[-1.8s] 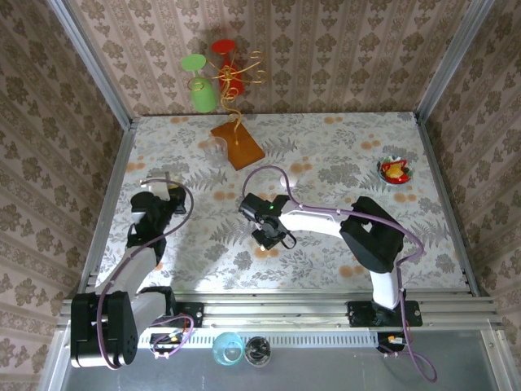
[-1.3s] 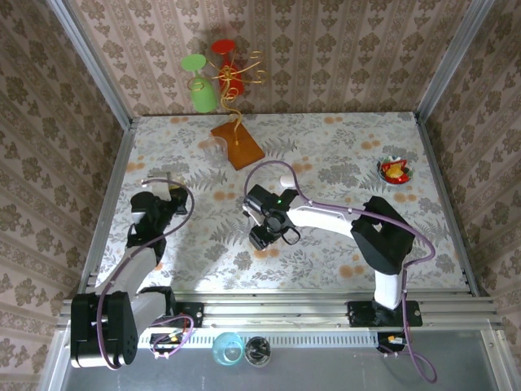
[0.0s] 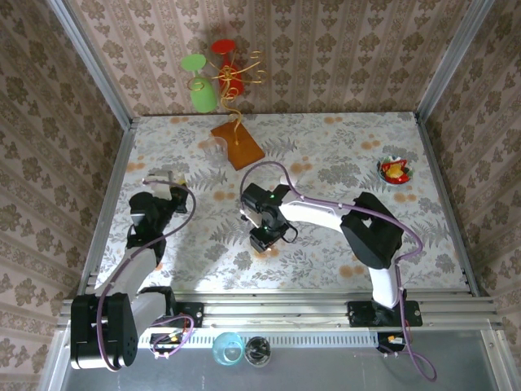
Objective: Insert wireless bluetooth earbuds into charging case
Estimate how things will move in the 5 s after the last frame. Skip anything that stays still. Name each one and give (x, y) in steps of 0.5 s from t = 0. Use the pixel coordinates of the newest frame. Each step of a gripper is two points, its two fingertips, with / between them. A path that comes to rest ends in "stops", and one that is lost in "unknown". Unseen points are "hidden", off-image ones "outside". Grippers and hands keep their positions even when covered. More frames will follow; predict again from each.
round white charging case: (178, 179) (180, 179) (181, 179) (201, 183) (234, 192) (246, 193) (249, 190) (249, 188) stops
white earbud: (267, 248) (268, 249) (268, 251) hidden (260, 182) (257, 183) (253, 184) stops
robot's left gripper: (179, 180)/(182, 181) (179, 181)/(183, 181) (180, 181)/(183, 182) (202, 185)/(205, 186) (240, 195)/(242, 198) (253, 194)/(254, 197) (257, 194)/(258, 197) (256, 190)/(257, 193) stops
robot's right gripper: (258, 247)/(266, 240) (260, 249)/(265, 243) (261, 248)/(264, 244) (269, 222)/(272, 219) (263, 181)/(267, 179) (257, 179)/(260, 176) (254, 181)/(257, 179) (253, 182)/(256, 179) (251, 184)/(259, 179) (252, 183)/(263, 176) (255, 183)/(266, 177)

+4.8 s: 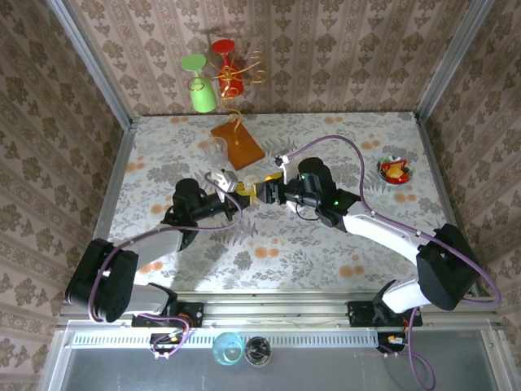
round white charging case: (250, 185) (248, 183) (248, 182) (248, 182) (247, 186) (249, 195) (253, 202) (260, 210) (266, 218) (274, 217) (283, 213)
white earbud: (252, 186) (250, 185) (250, 185) (249, 186) (249, 189) (251, 195) (254, 200) hidden hidden hidden hidden
robot's left gripper: (254, 188)/(256, 191) (250, 185)/(252, 188) (250, 184)/(252, 187) (250, 185)/(252, 187) (247, 189)/(249, 192) (253, 196)/(254, 200) (254, 199)/(256, 203) (259, 203)/(261, 207) (267, 220)/(267, 224) (269, 219)/(269, 226) (251, 206)/(260, 237)
robot's right gripper: (254, 184)/(265, 177) (256, 182)/(267, 176) (256, 181)/(267, 175) (255, 177)/(266, 172) (259, 174)/(273, 168) (248, 173)/(265, 167) (253, 188)/(270, 183) (269, 208)/(283, 196) (270, 229)/(273, 212) (271, 224)/(271, 218) (289, 205)/(292, 202)

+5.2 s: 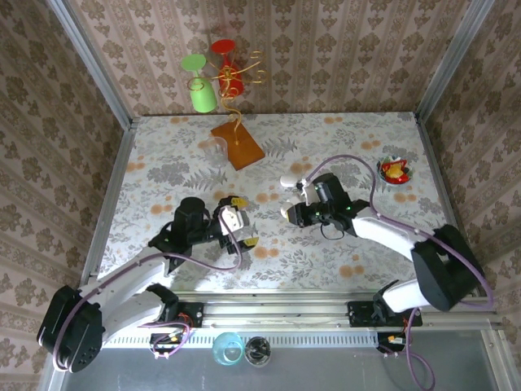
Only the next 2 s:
round white charging case: (287, 211) (280, 218) (274, 223) stops
robot's left gripper: (247, 206)/(257, 236) (244, 210)/(255, 239) (221, 193)/(240, 216) (177, 186)/(205, 196) (160, 191)/(188, 193)
robot's right gripper: (287, 213)/(290, 212) (274, 226)/(280, 226) (276, 204)/(296, 201) (327, 174)/(357, 168) (349, 180)/(378, 179)

